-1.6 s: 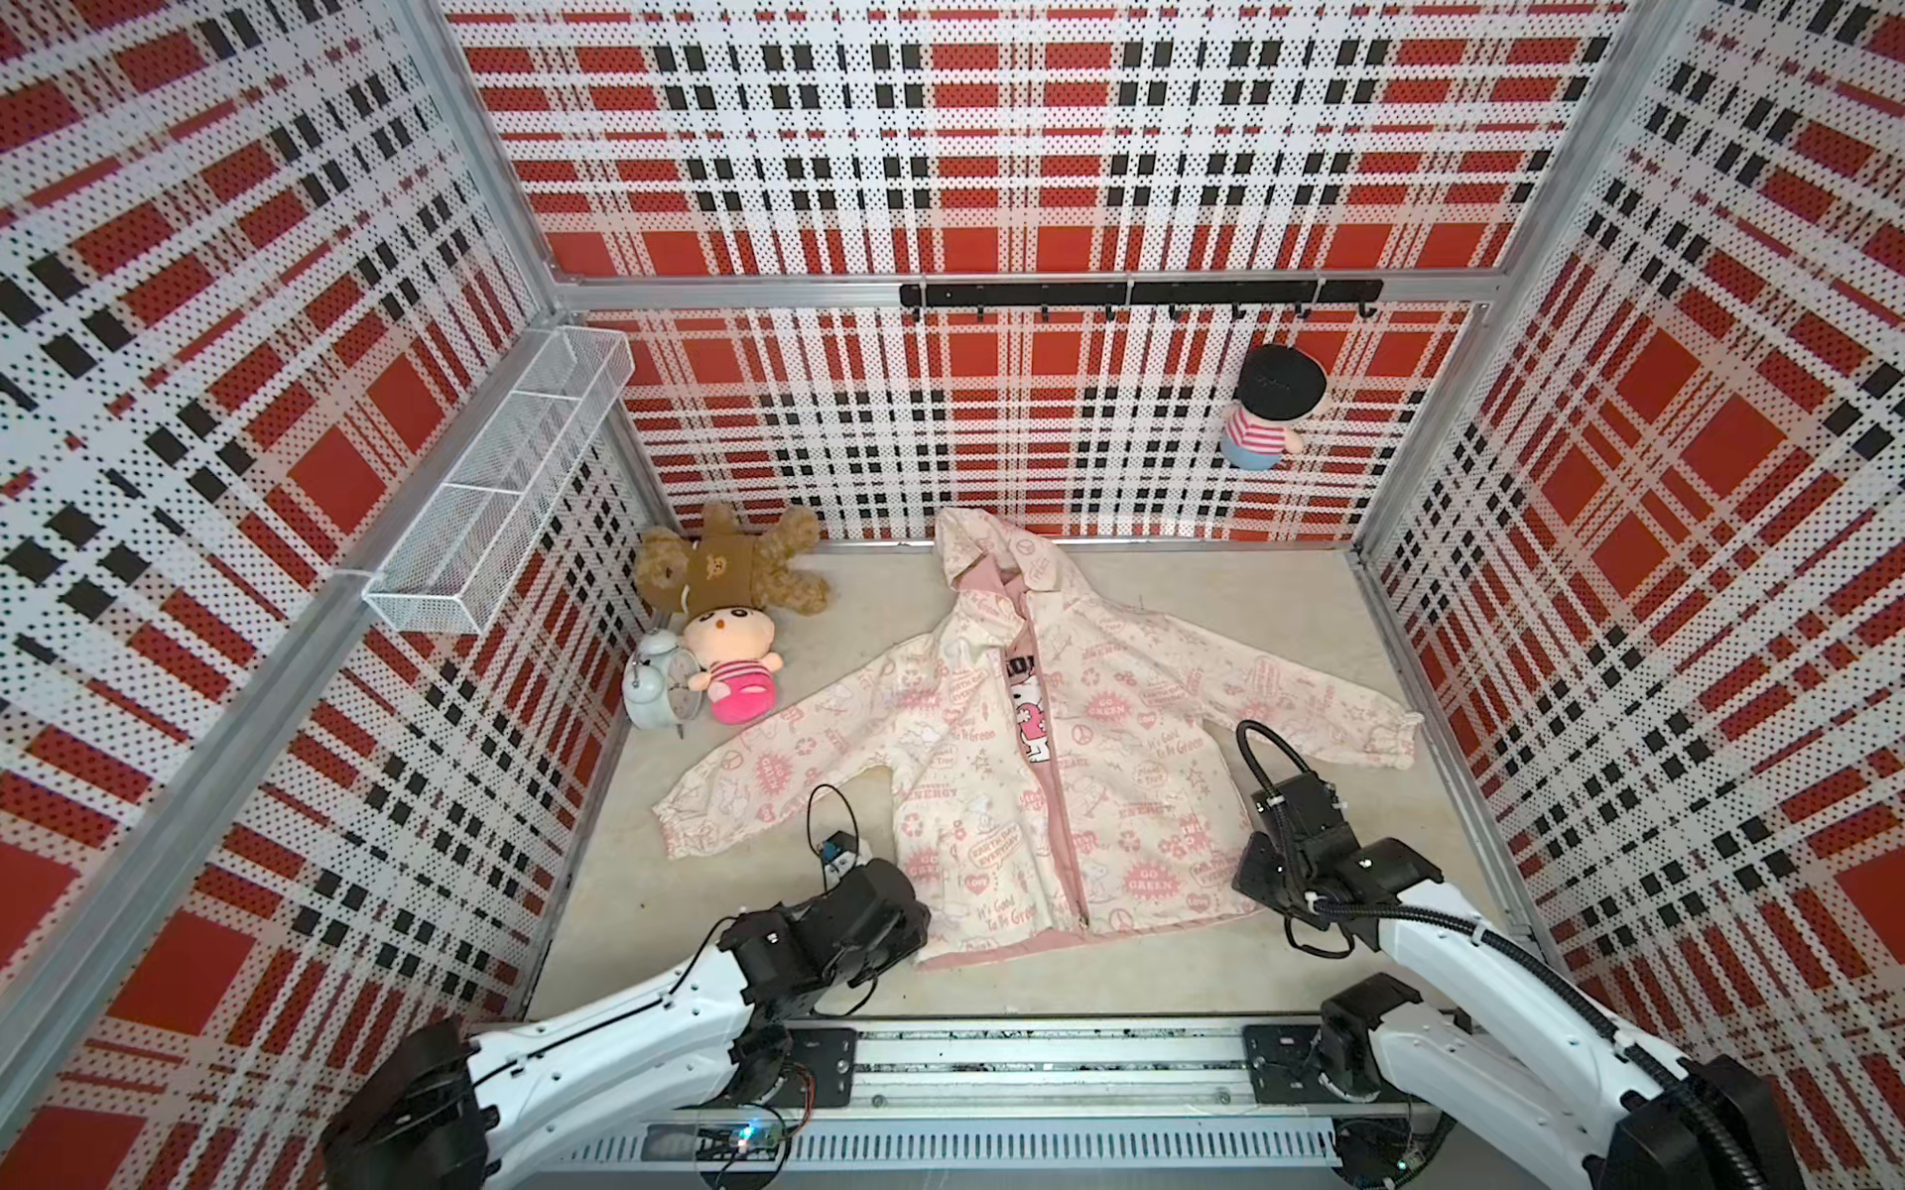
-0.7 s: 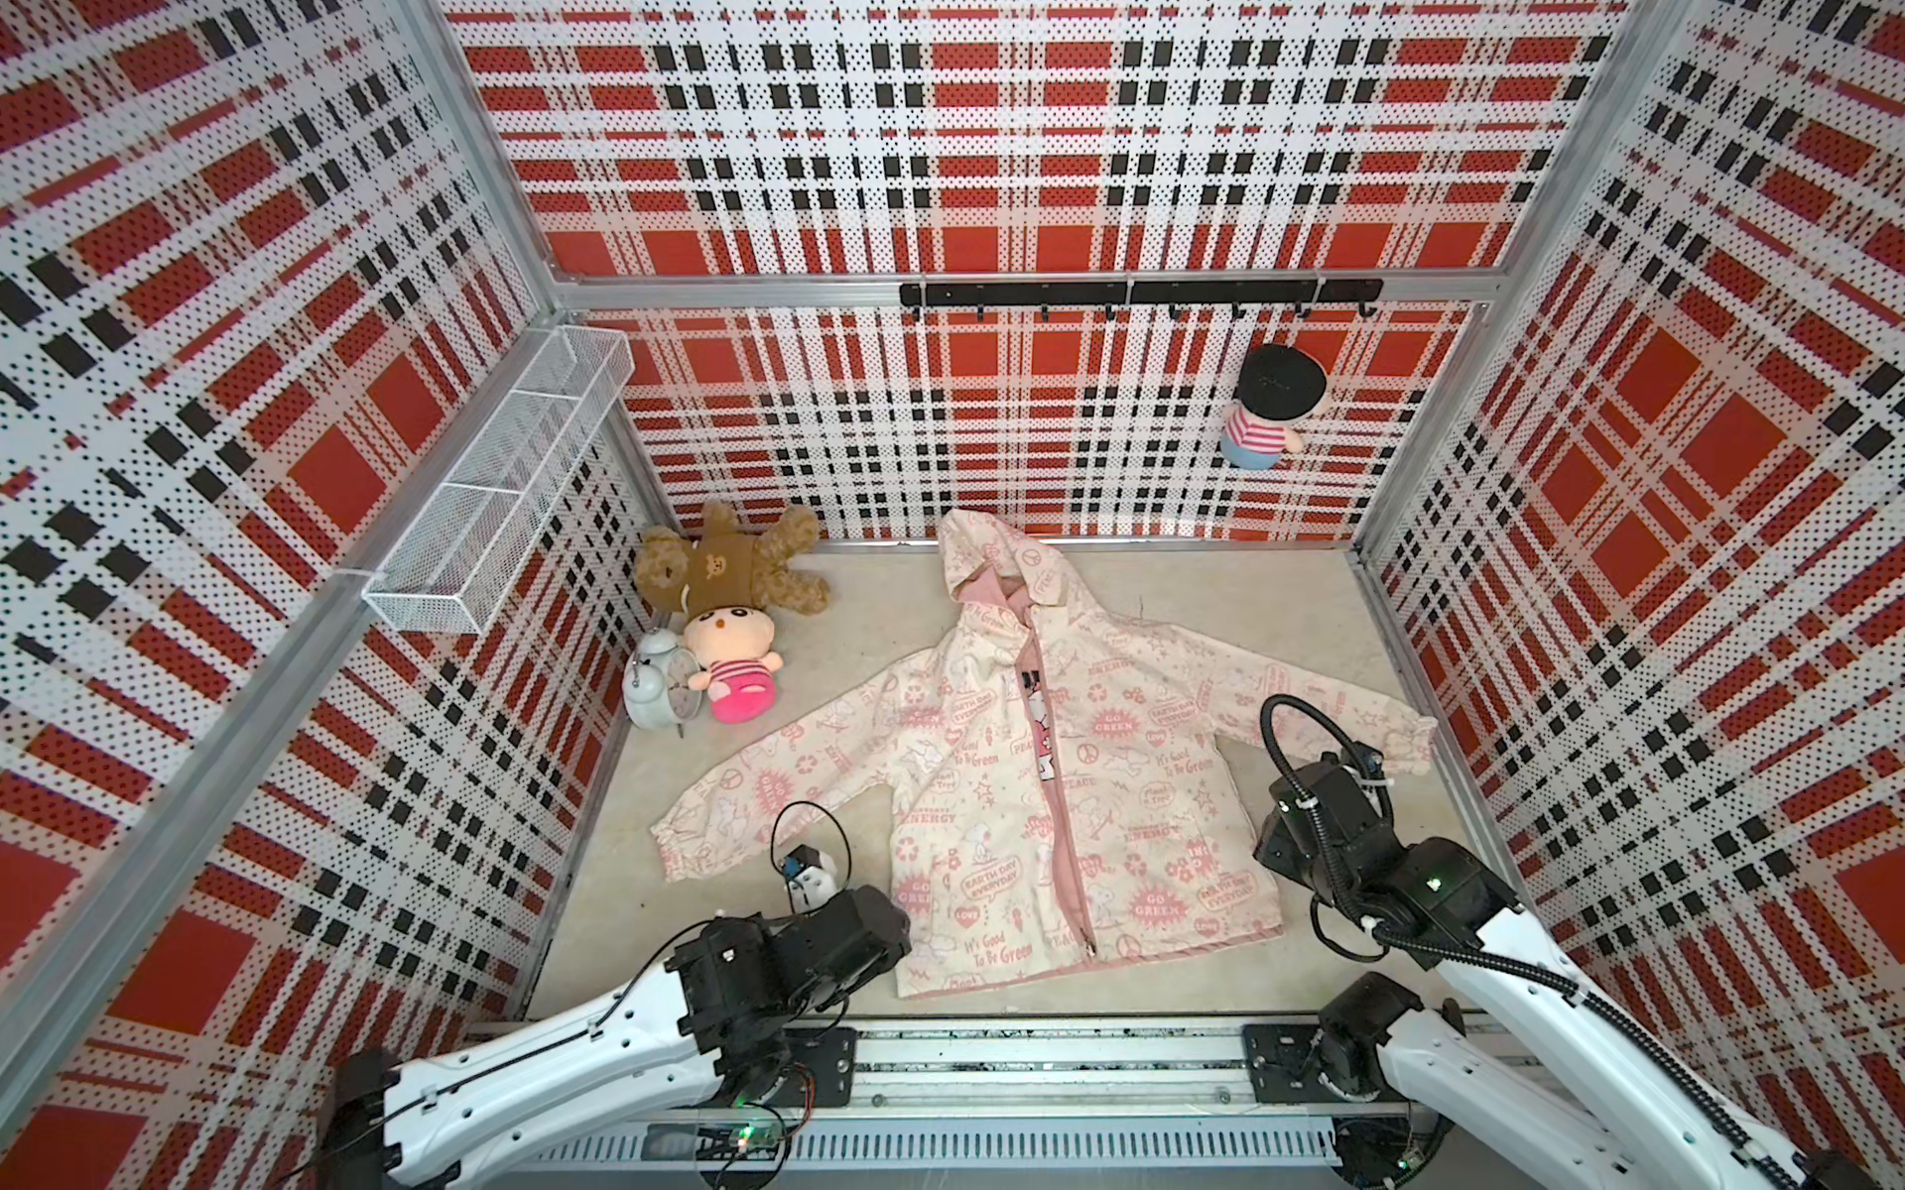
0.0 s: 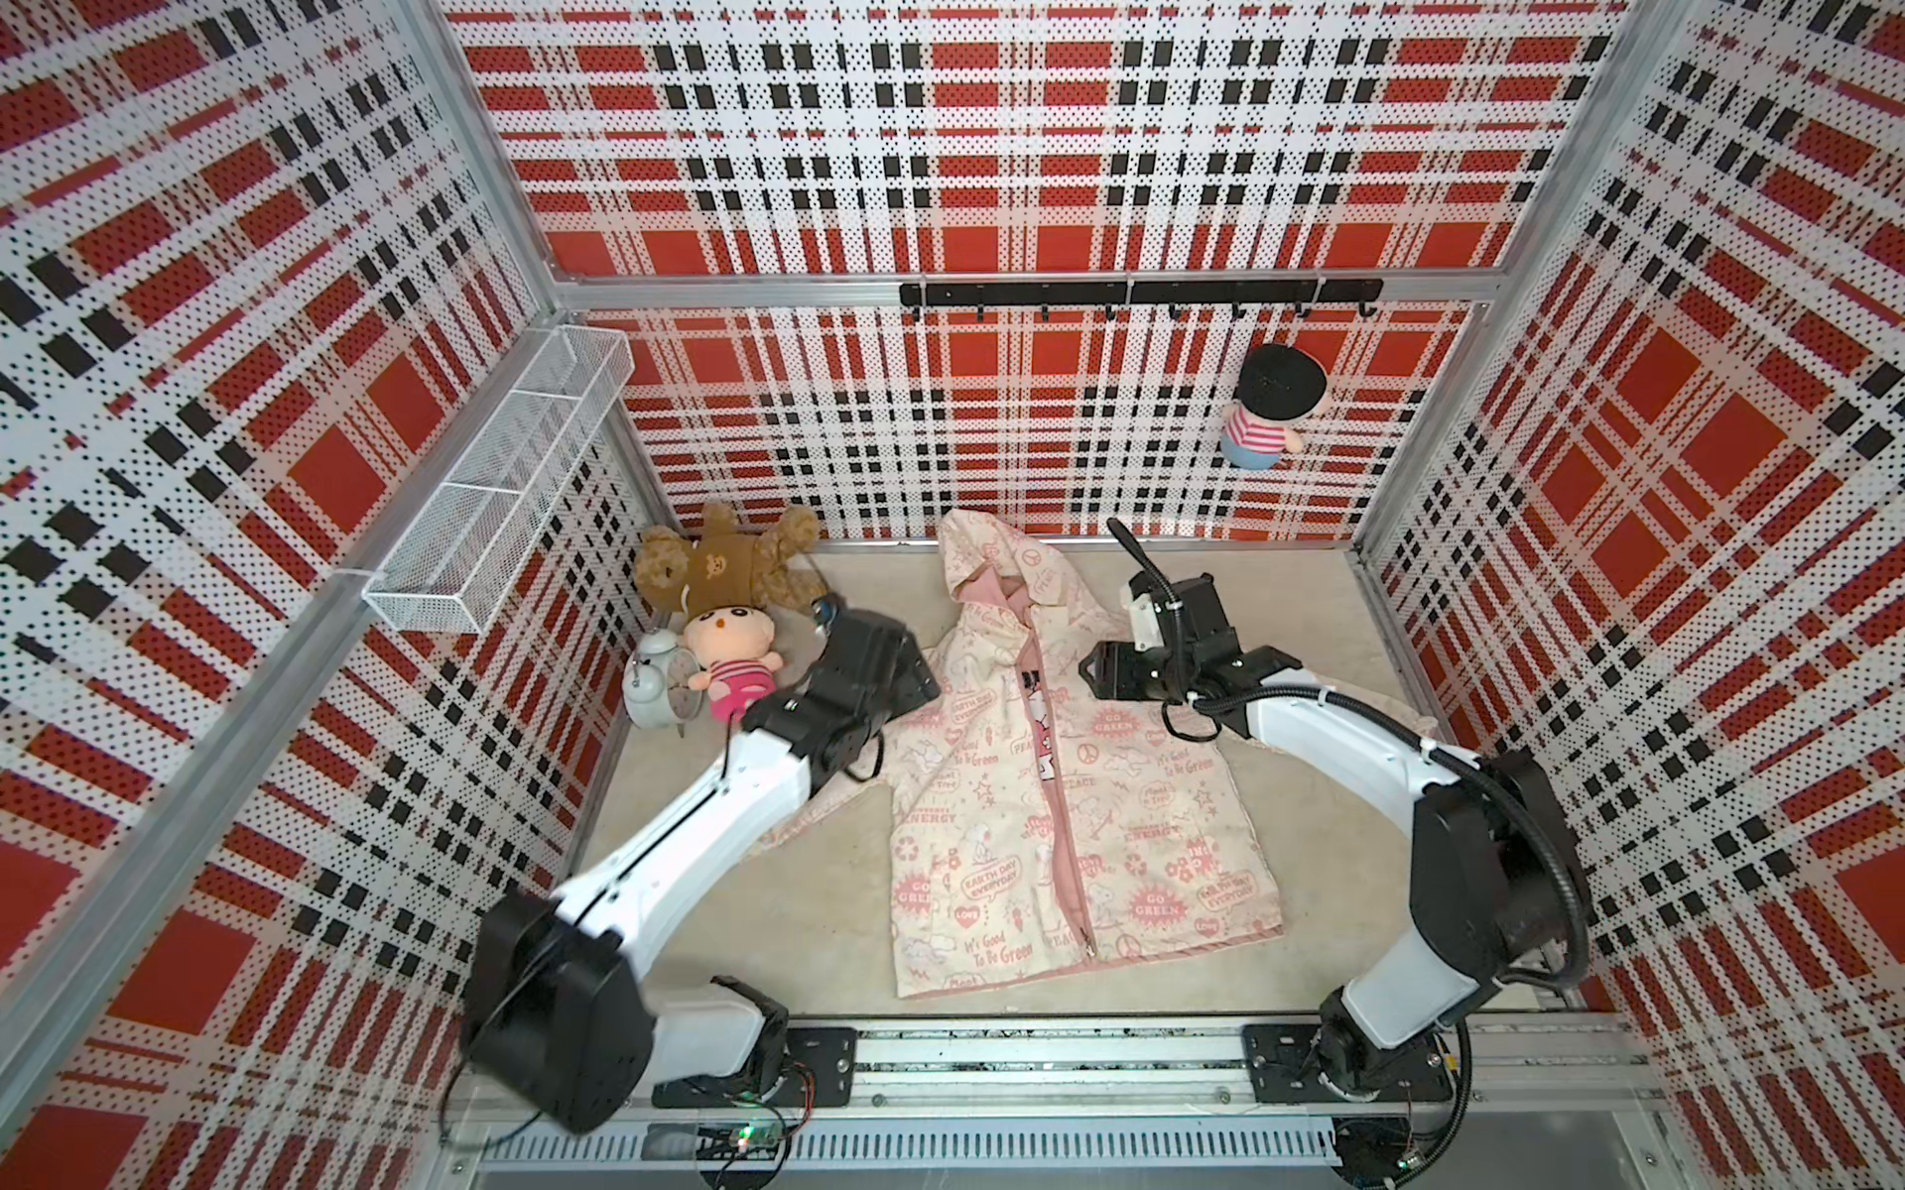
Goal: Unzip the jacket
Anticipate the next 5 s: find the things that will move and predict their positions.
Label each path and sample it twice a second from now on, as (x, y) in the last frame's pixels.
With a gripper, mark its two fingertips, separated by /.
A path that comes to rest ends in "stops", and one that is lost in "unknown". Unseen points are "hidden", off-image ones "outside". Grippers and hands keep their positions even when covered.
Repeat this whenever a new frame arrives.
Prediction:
robot's left gripper: (866, 692)/(923, 666) (980, 604)/(1016, 594) (1001, 604)/(1038, 590) (986, 608)/(1025, 597) (980, 610)/(1017, 605) (952, 587)/(980, 577) (961, 529)/(1004, 510) (1020, 612)/(1068, 608) (990, 619)/(1031, 615) (990, 614)/(1024, 610) (1011, 601)/(1018, 599)
robot's right gripper: (1082, 668)/(1121, 670) (1077, 656)/(1113, 657) (1098, 685)/(1134, 686) (1107, 708)/(1142, 709) (1110, 715)/(1143, 717) (1113, 724)/(1146, 725) (1107, 711)/(1140, 712) (1122, 717)/(1157, 717) (1127, 727)/(1162, 727) stops

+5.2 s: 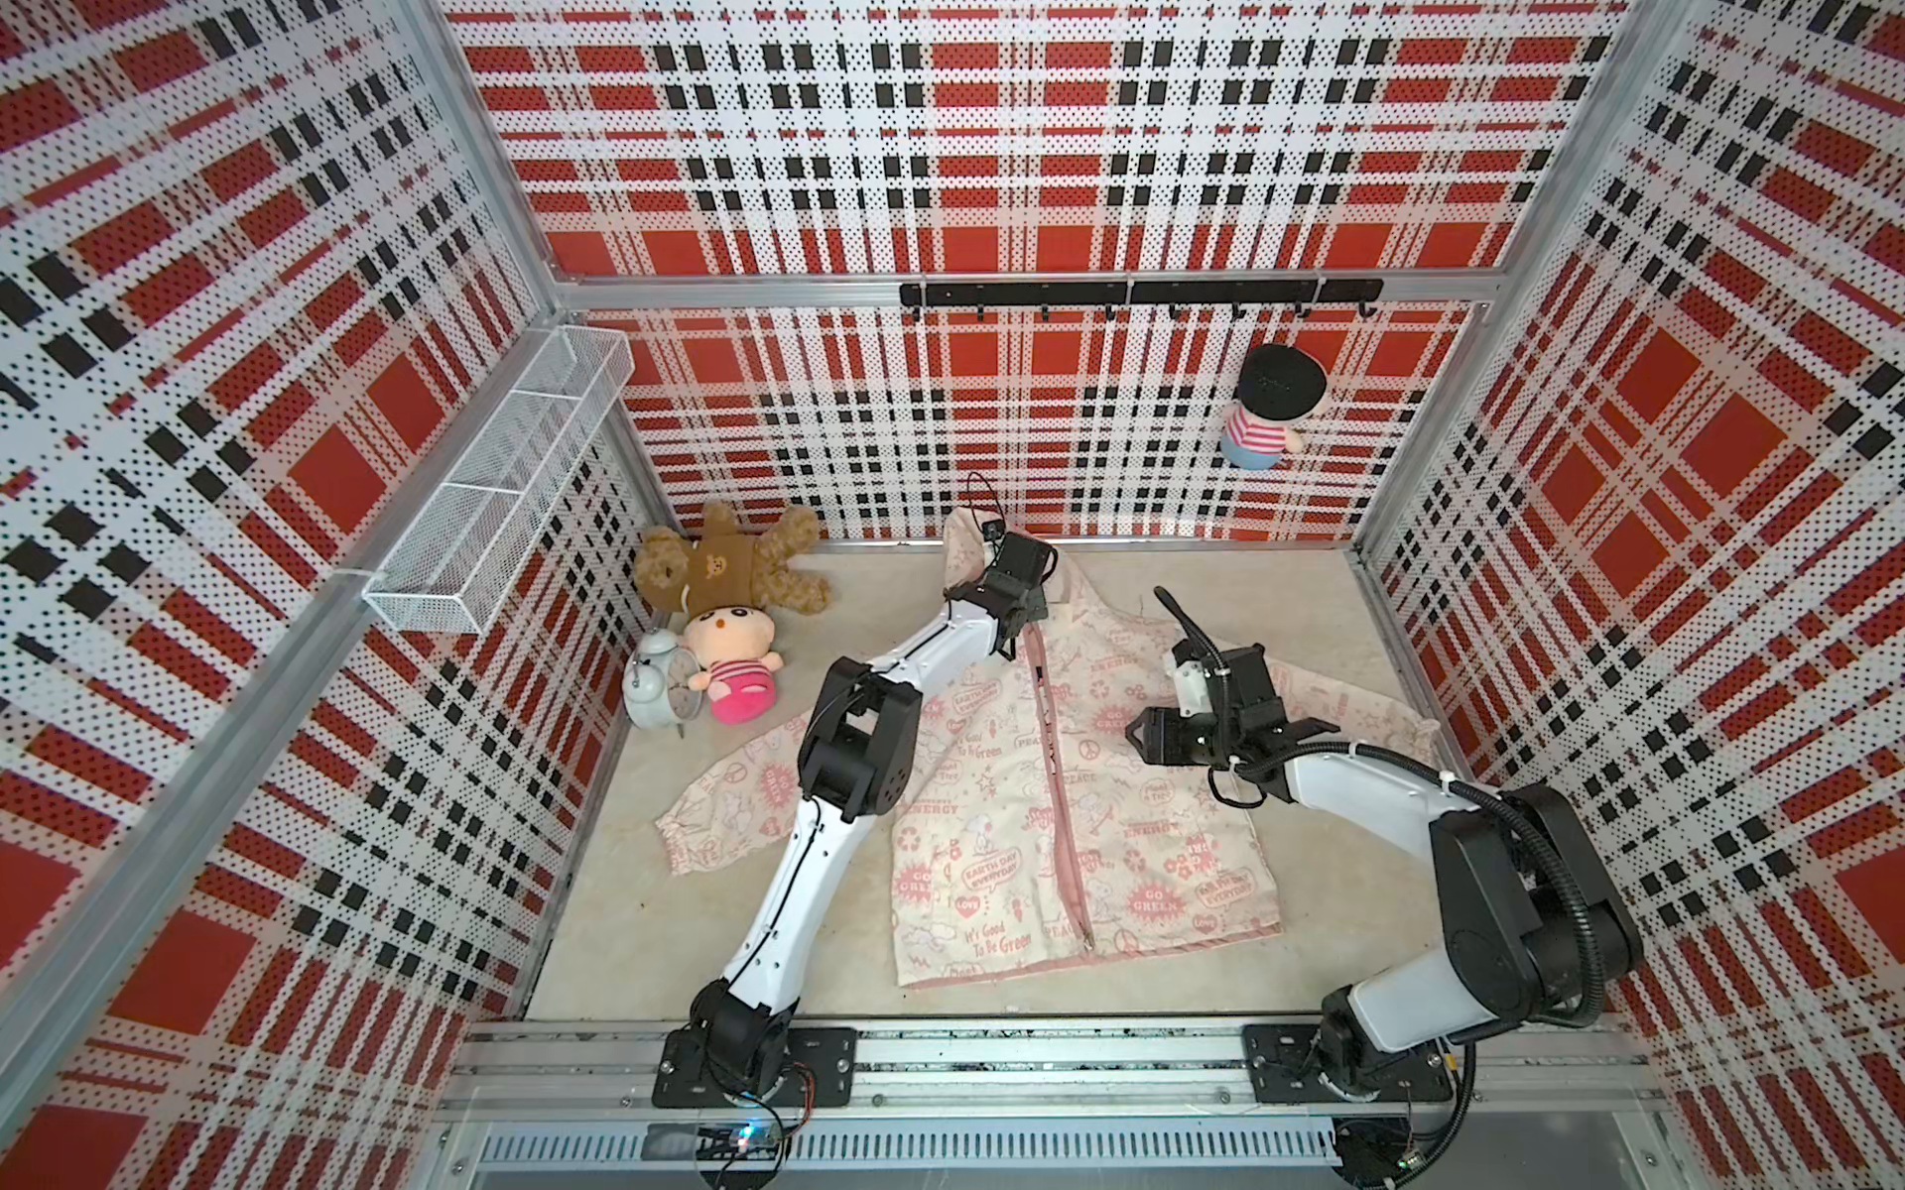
robot's left gripper: (1009, 594)/(1016, 593) (993, 566)/(1033, 556) (941, 607)/(996, 597) (859, 707)/(887, 694) (843, 724)/(864, 712) (809, 730)/(831, 716) (823, 655)/(860, 633) (917, 667)/(946, 654) (915, 695)/(940, 684) (896, 692)/(931, 678) (912, 541)/(975, 517)
robot's right gripper: (1128, 733)/(1162, 733) (1115, 750)/(1147, 750) (1066, 782)/(1095, 776) (1033, 827)/(1046, 824) (1059, 858)/(1070, 856) (1044, 889)/(1057, 886) (1112, 681)/(1139, 682) (1131, 704)/(1151, 706) (1173, 719)/(1190, 724) (1183, 722)/(1204, 727) (1145, 642)/(1180, 644)

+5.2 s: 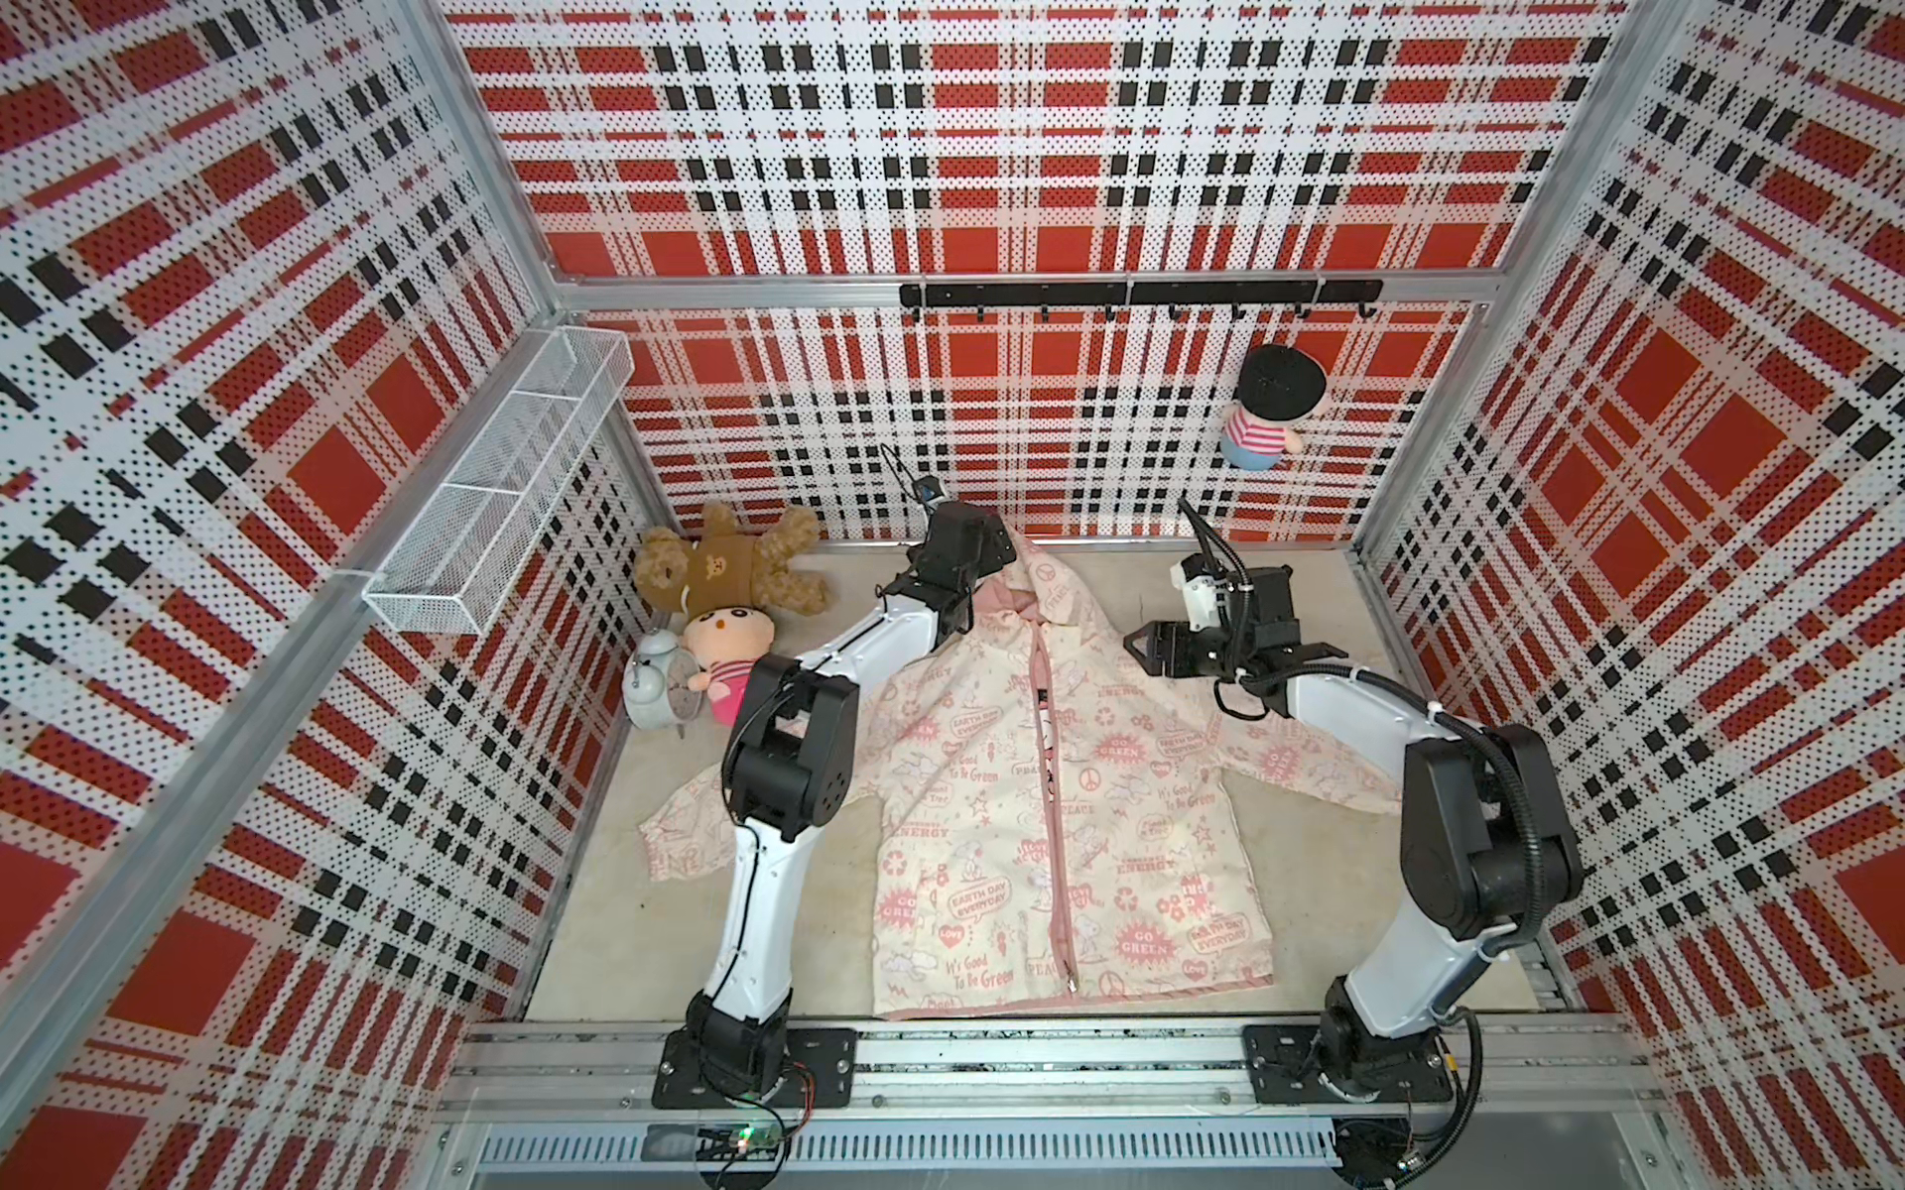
robot's left gripper: (943, 544)/(999, 523) (964, 586)/(1016, 569) (966, 583)/(1013, 566) (968, 585)/(1014, 568) (954, 608)/(999, 591) (933, 595)/(977, 575) (929, 604)/(972, 584) stops
robot's right gripper: (1125, 642)/(1163, 641) (1081, 575)/(1118, 576) (1039, 577)/(1072, 576) (1035, 588)/(1069, 580) (1027, 602)/(1061, 584) (1031, 561)/(1065, 543) (1015, 549)/(1044, 535) (1017, 590)/(1050, 577) (1041, 579)/(1056, 575) (1066, 575)/(1067, 575) (1032, 560)/(1055, 556)

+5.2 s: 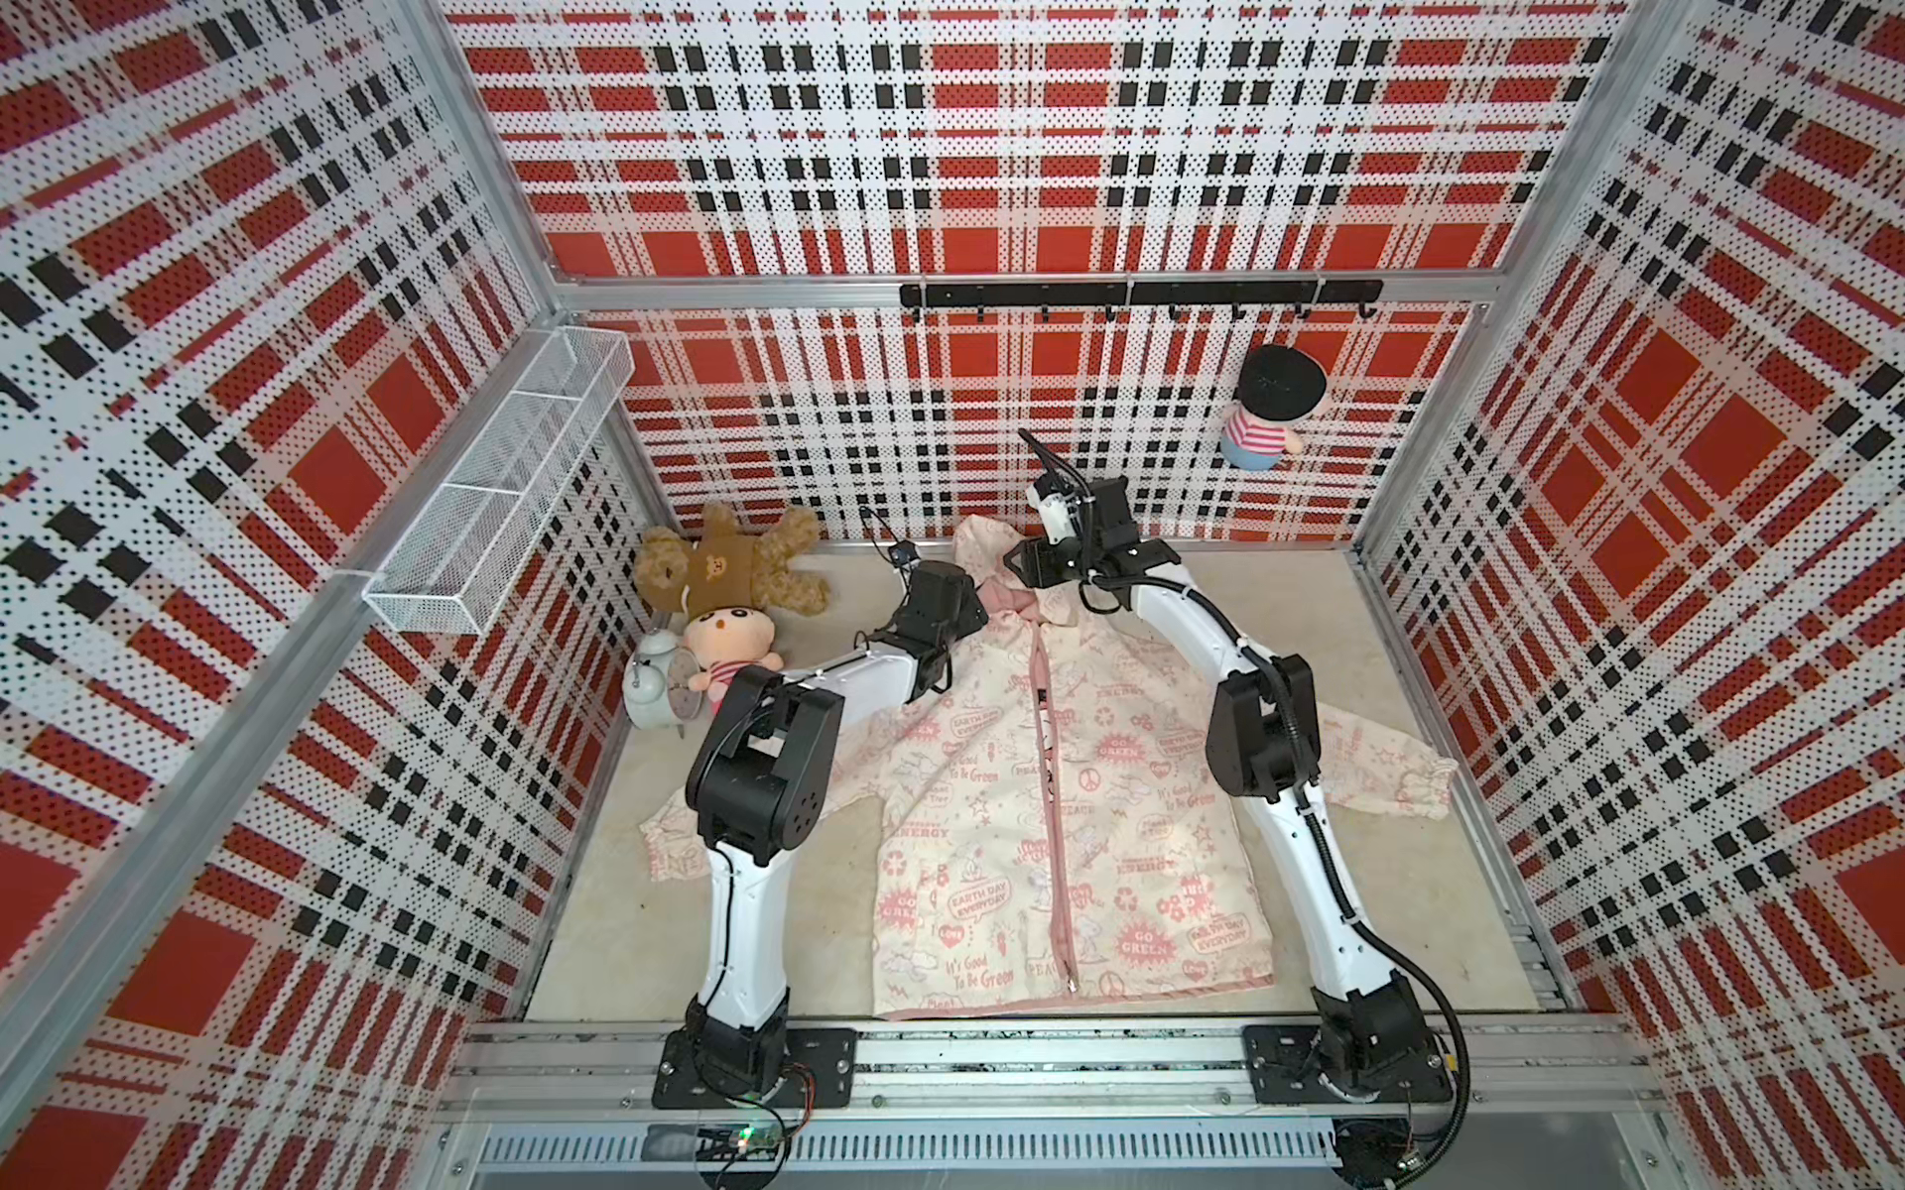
pink printed hooded jacket: (1051, 788) (1051, 788) (1051, 788) (1074, 760) (1077, 756) (1077, 756) (1066, 759) (1047, 764) stops
robot's left gripper: (929, 610)/(971, 591) (930, 611)/(972, 592) (933, 611)/(976, 592) (938, 606)/(975, 589) (943, 630)/(979, 613) (941, 647)/(976, 632) (934, 654)/(966, 640) (895, 674)/(924, 659) (885, 643)/(932, 619) (927, 575)/(961, 556) (953, 562)/(979, 548)
robot's right gripper: (1010, 558)/(1036, 551) (1033, 604)/(1058, 601) (1052, 597)/(1053, 597) (1086, 546)/(1088, 546) (1085, 558)/(1110, 560) (1090, 547)/(1117, 543) (1112, 560)/(1113, 559) (1126, 513)/(1127, 513) (1080, 540)/(1105, 538) (1074, 579)/(1097, 578) (1069, 558)/(1095, 556)

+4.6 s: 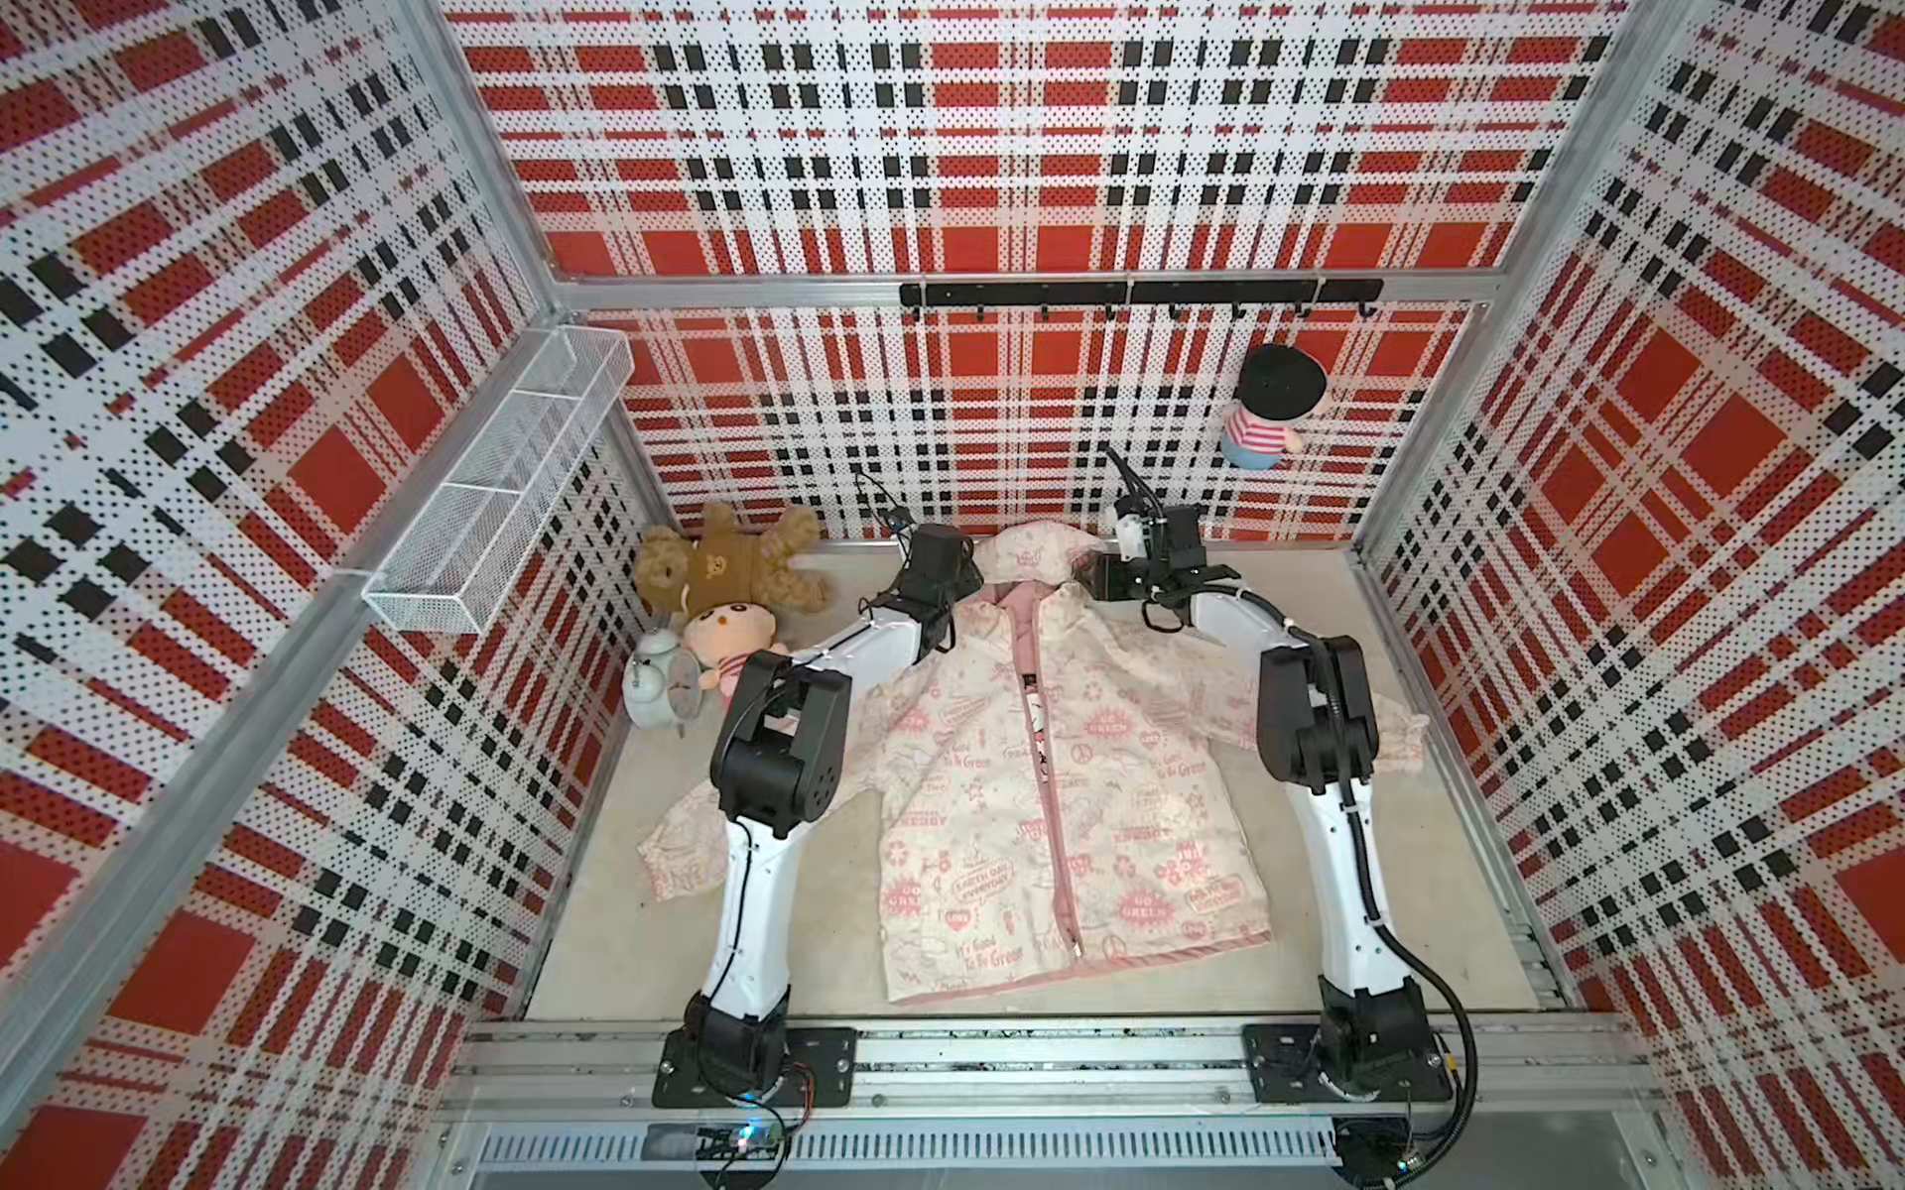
robot's left gripper: (931, 573)/(965, 555) (954, 562)/(979, 548) (957, 560)/(976, 549) (948, 573)/(968, 563) (947, 571)/(966, 560) (958, 554)/(977, 542) (984, 570)/(998, 561) (956, 585)/(968, 575) (955, 533)/(979, 515) (941, 571)/(955, 563) (971, 616)/(982, 610)
robot's right gripper: (1076, 573)/(1098, 572) (1073, 559)/(1100, 558) (1117, 554)/(1131, 554) (1055, 605)/(1060, 605) (1043, 607)/(1052, 607) (1073, 555)/(1092, 557) (1063, 511)/(1072, 516) (1099, 580)/(1105, 587) (1083, 565)/(1089, 572) (1096, 585)/(1104, 587) (1078, 603)/(1084, 605)

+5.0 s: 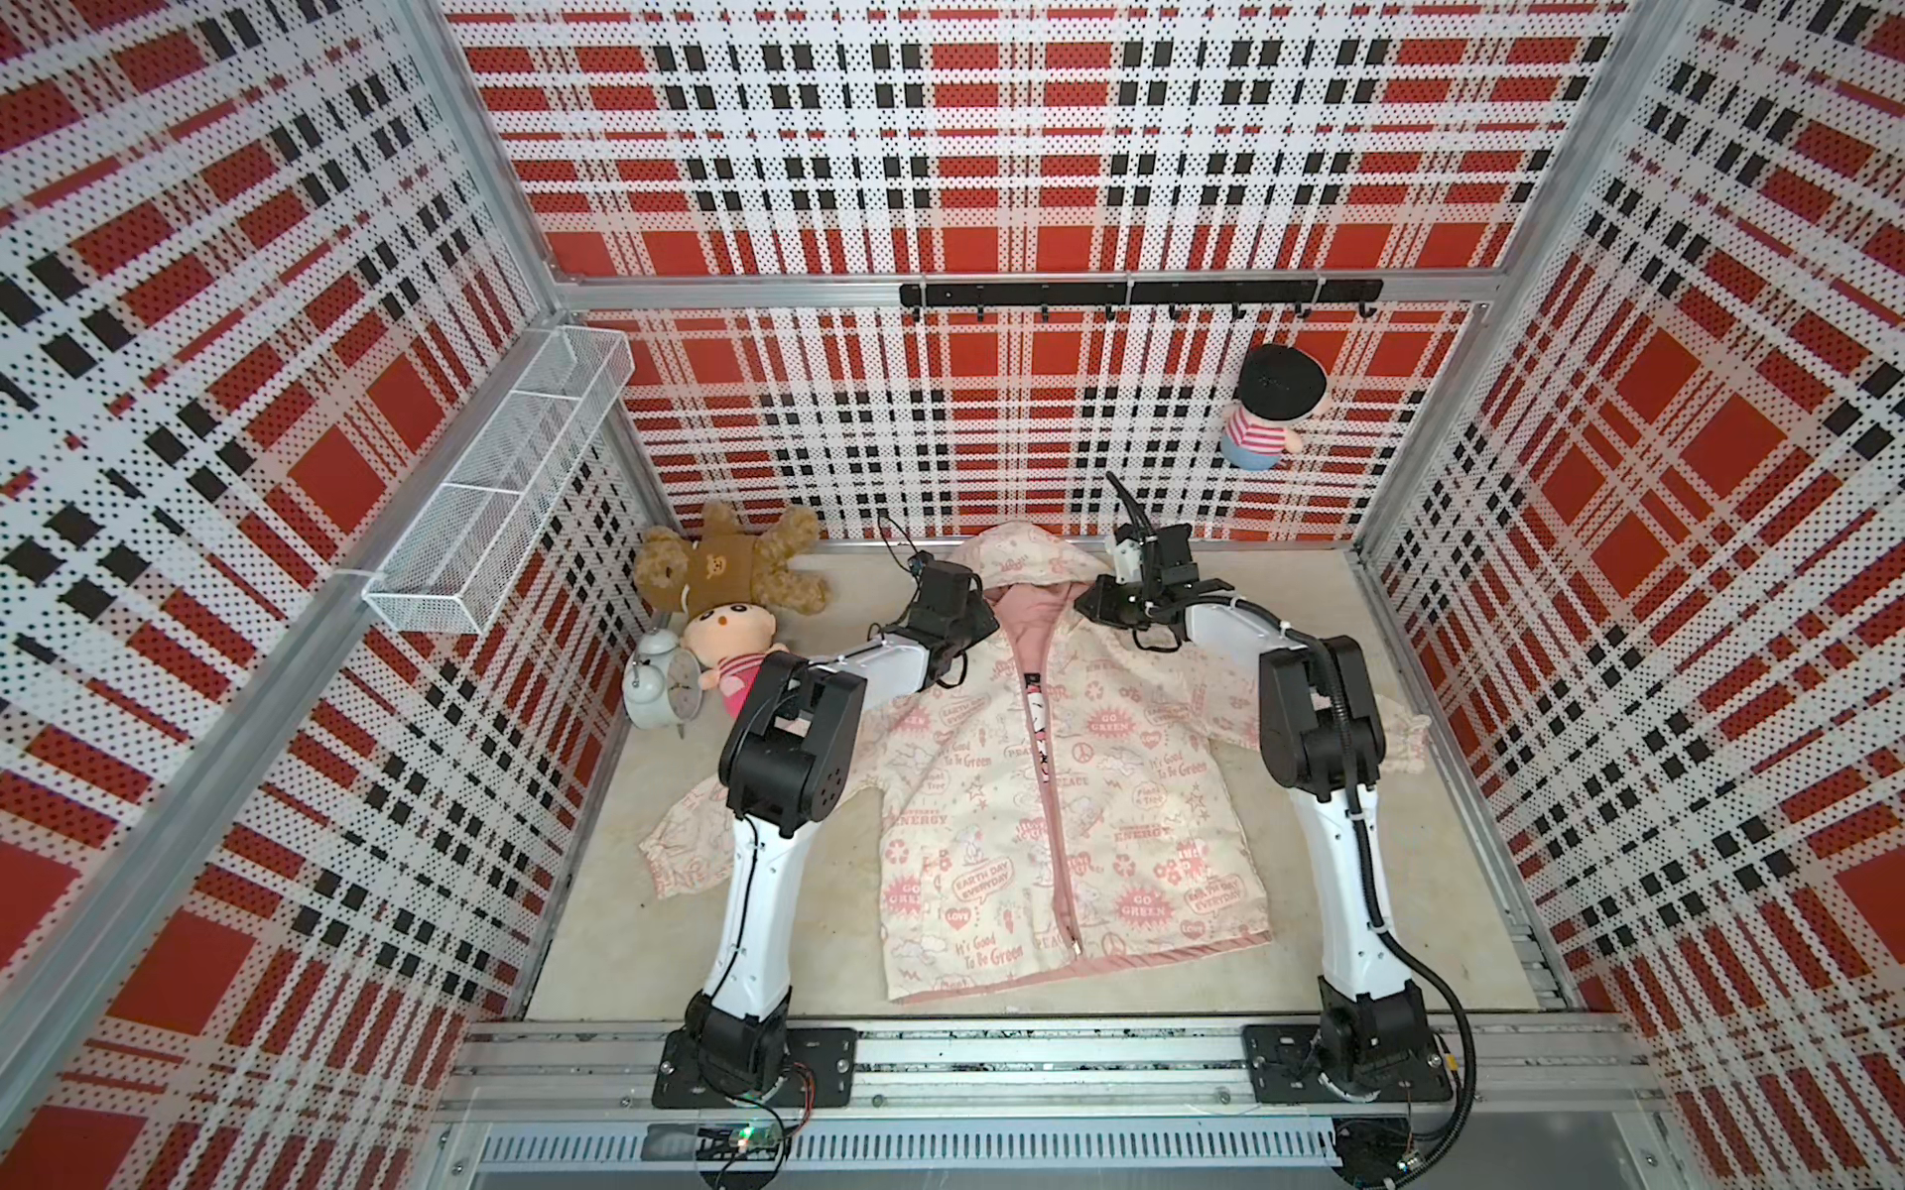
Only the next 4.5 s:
robot's left gripper: (973, 616)/(983, 610) (993, 603)/(1002, 597) (1006, 613)/(1012, 608) (990, 541)/(1007, 532) (870, 576)/(936, 557) (771, 616)/(844, 602) (686, 692)/(760, 656) (657, 757)/(725, 708) (671, 756)/(742, 716) (700, 711)/(775, 683)
robot's right gripper: (1073, 604)/(1080, 606) (1037, 614)/(1043, 616) (1036, 613)/(1043, 616) (1052, 616)/(1062, 620) (1122, 602)/(1142, 605) (1212, 620)/(1258, 619) (1256, 680)/(1328, 696) (1253, 705)/(1326, 715) (1244, 689)/(1317, 692) (1238, 691)/(1310, 691)

